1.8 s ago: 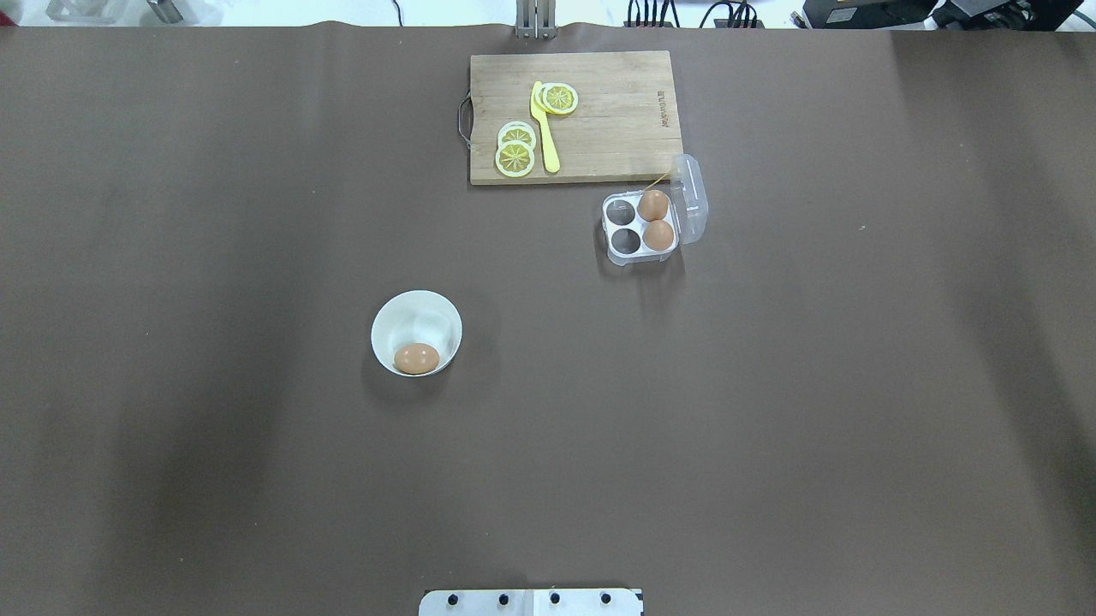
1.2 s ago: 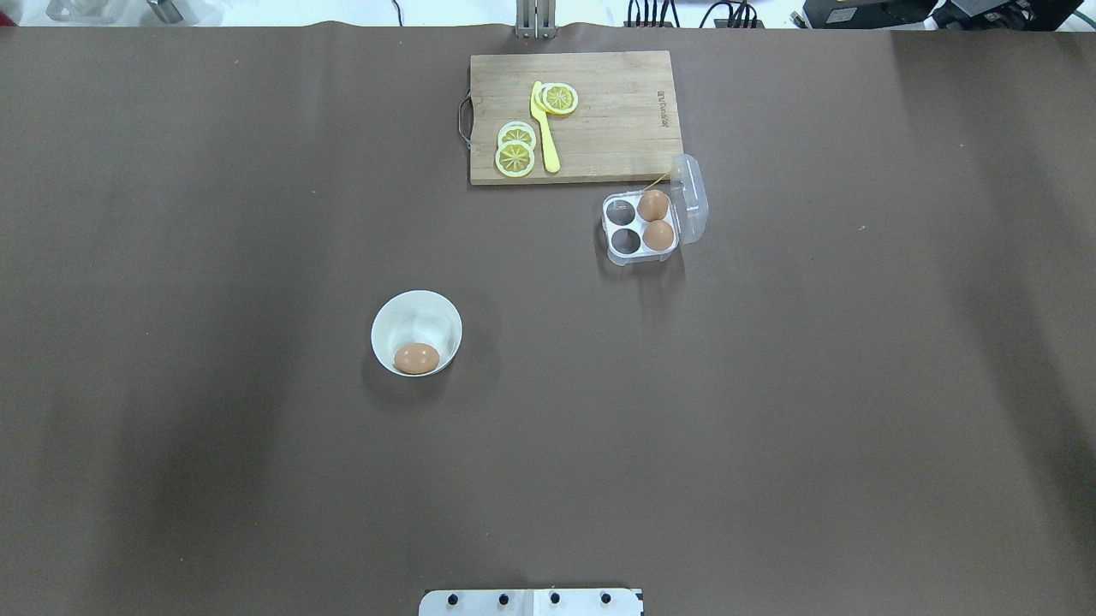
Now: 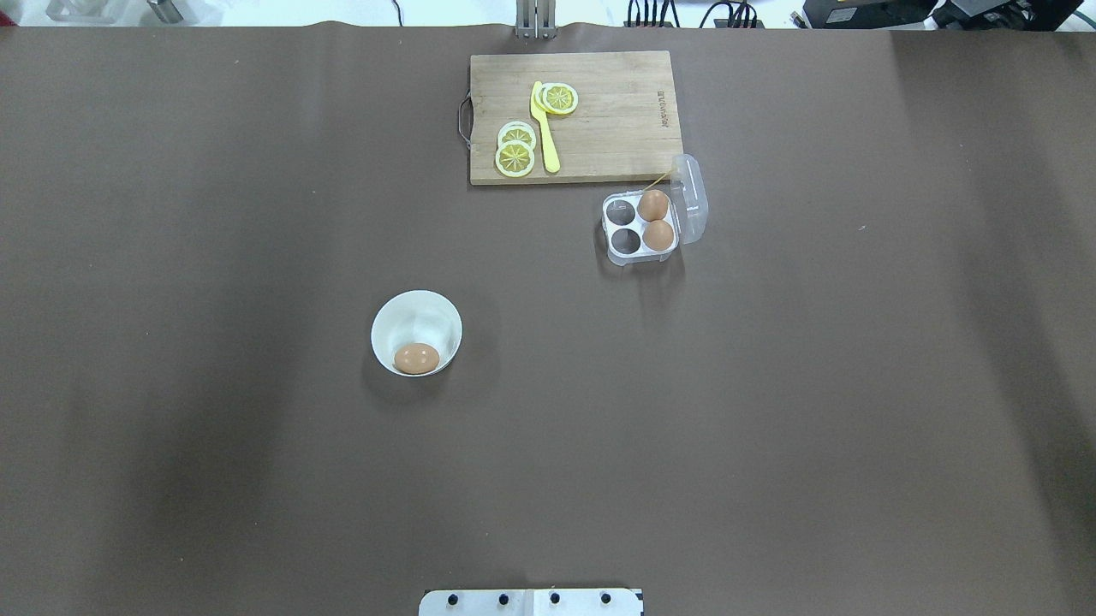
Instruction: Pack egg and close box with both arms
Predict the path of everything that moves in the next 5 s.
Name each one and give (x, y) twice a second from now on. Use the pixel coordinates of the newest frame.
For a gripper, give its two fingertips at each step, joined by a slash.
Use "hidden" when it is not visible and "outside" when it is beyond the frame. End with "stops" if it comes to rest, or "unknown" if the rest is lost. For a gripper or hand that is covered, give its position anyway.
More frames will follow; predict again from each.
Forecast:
brown egg: (416, 358) (416, 358) (416, 358) (416, 358) (416, 358) (416, 358) (416, 358) (417, 358) (420, 361) (428, 351) (436, 342)
robot's left gripper: outside outside/(25, 234) (199, 263)/(265, 229) (330, 313)/(392, 272) (369, 343)/(424, 298) (391, 349)/(440, 303) (398, 364)/(440, 325) (405, 367)/(442, 333) (408, 367)/(442, 336) (411, 366)/(439, 339) (420, 357)/(450, 338)

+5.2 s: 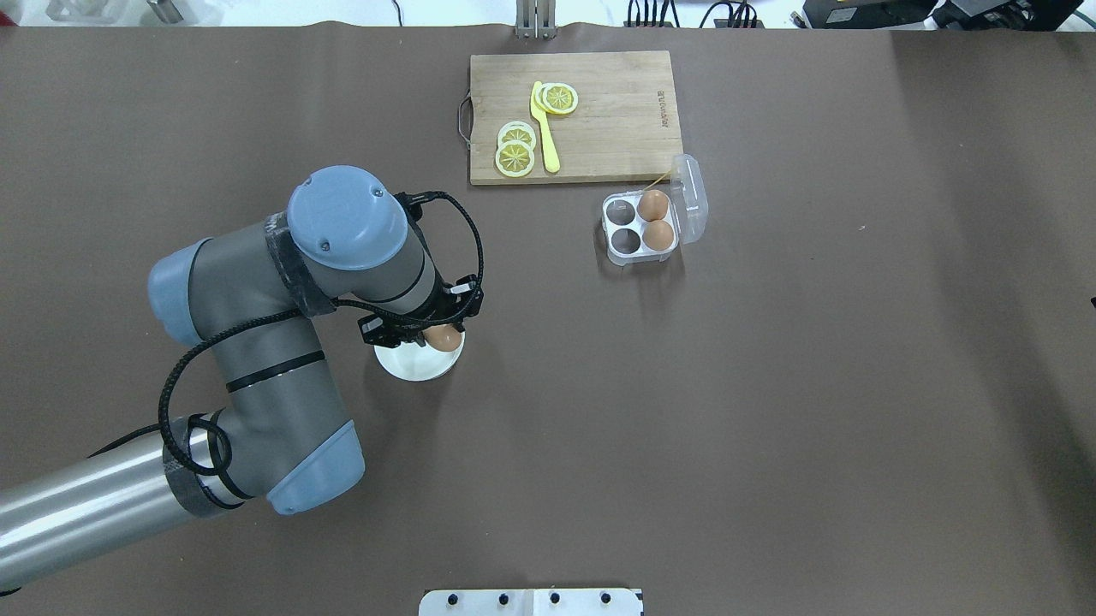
brown egg: (440, 337) (483, 257) (526, 177) (562, 166) (601, 177) (613, 207) hidden hidden hidden hidden hidden
robot's left gripper: (426, 338)/(459, 324) (478, 256)/(510, 264) (518, 163)/(549, 177) (554, 158)/(585, 175) (586, 176)/(617, 192) (602, 211)/(631, 227) (618, 216)/(647, 232) (621, 214)/(649, 231) (622, 209)/(650, 226) (616, 200)/(658, 224) (608, 185)/(663, 216)
robot's right gripper: outside outside outside outside outside (1093, 290)/outside (1091, 286)/outside (1085, 276)/outside stops

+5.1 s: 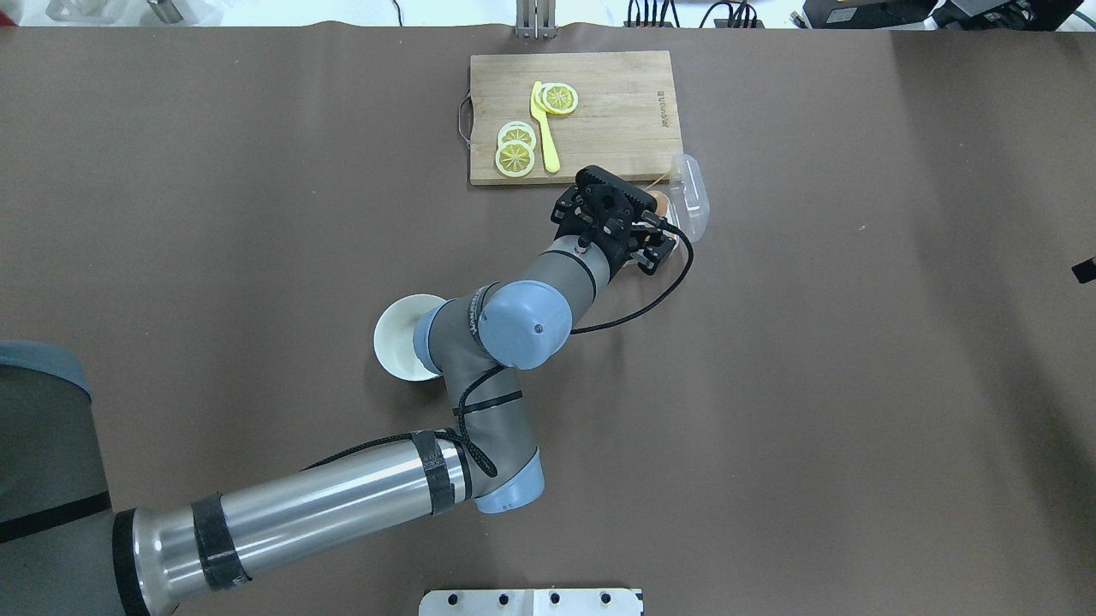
robot's left gripper: (609, 179)/(664, 208) (522, 158)/(576, 174) (348, 148)/(401, 152) (88, 135)/(152, 127) (6, 149)/(71, 144) (2, 155)/(66, 150) (5, 159)/(69, 153) (2, 164)/(67, 157) outside/(45, 180) outside outside
robot's right gripper: (1079, 268)/outside (1004, 203)/(1054, 199) (842, 171)/(901, 169) (738, 192)/(798, 191) (680, 190)/(726, 193) (641, 196)/(643, 196) (727, 161)/(728, 162) (924, 142)/(960, 147) (1089, 186)/outside outside outside

